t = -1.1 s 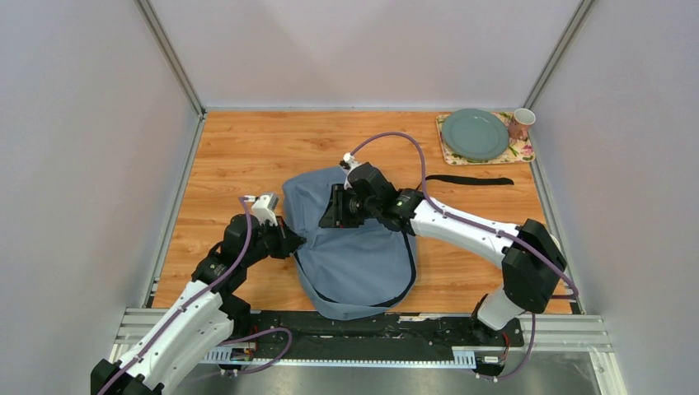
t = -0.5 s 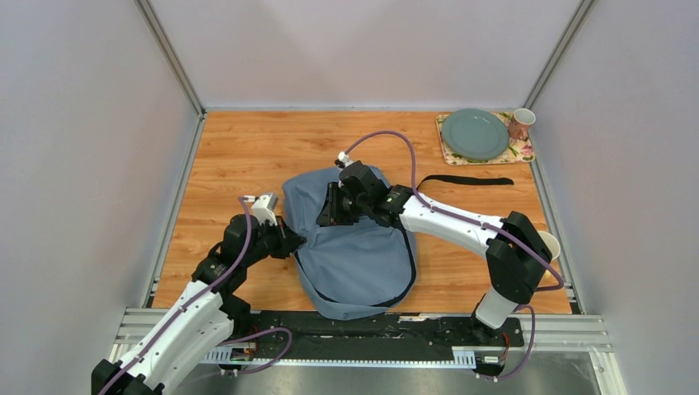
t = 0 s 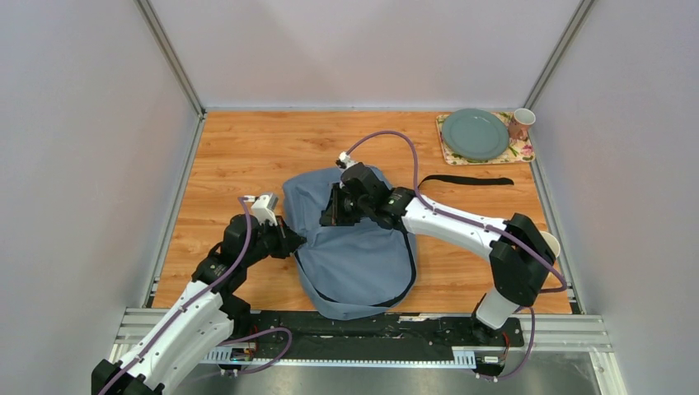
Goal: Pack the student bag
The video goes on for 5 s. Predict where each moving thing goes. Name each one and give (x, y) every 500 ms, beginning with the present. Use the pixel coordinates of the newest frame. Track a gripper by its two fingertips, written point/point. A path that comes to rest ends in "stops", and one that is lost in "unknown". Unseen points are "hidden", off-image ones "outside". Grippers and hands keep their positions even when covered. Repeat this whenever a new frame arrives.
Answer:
blue-grey backpack: (349, 242) (349, 242) (349, 241) (348, 241) (349, 241) (349, 239) (347, 236) (347, 236) (349, 224) (354, 215) (356, 213)
robot's left gripper: (303, 237)/(303, 237) (303, 237)/(303, 237) (300, 237)/(300, 237) (300, 238)/(300, 238) (302, 237)/(302, 237) (302, 225)/(302, 225) (278, 221)/(296, 222) (293, 250)/(308, 248) (315, 240)/(315, 240) (311, 219)/(323, 217) (293, 229)/(310, 228)
robot's right gripper: (323, 219)/(323, 219) (334, 219)/(334, 219) (353, 214)/(353, 214) (377, 210)/(377, 210) (389, 211)/(389, 211) (397, 212)/(398, 212) (411, 219)/(430, 225) (388, 259)/(405, 267) (381, 246)/(381, 246) (383, 225)/(396, 230) (396, 214)/(412, 220)

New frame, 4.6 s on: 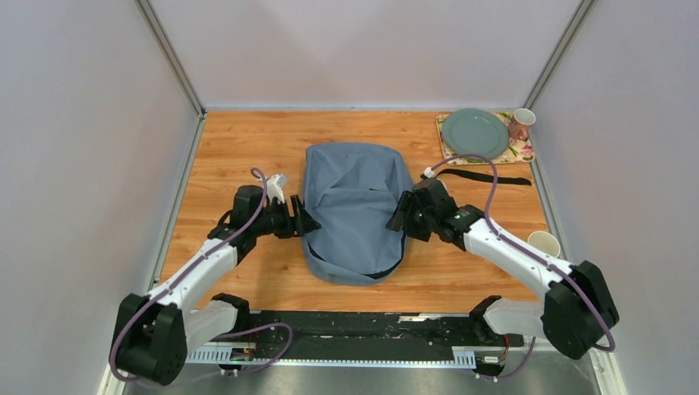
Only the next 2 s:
robot's left gripper: (305, 227)/(320, 225) (288, 230)/(307, 229) (250, 236)/(274, 230) (234, 230)/(260, 223) (229, 219)/(257, 213)
robot's right gripper: (388, 225)/(403, 231) (397, 212)/(413, 218) (417, 209)/(449, 212) (422, 201)/(455, 204) (422, 188)/(454, 187)

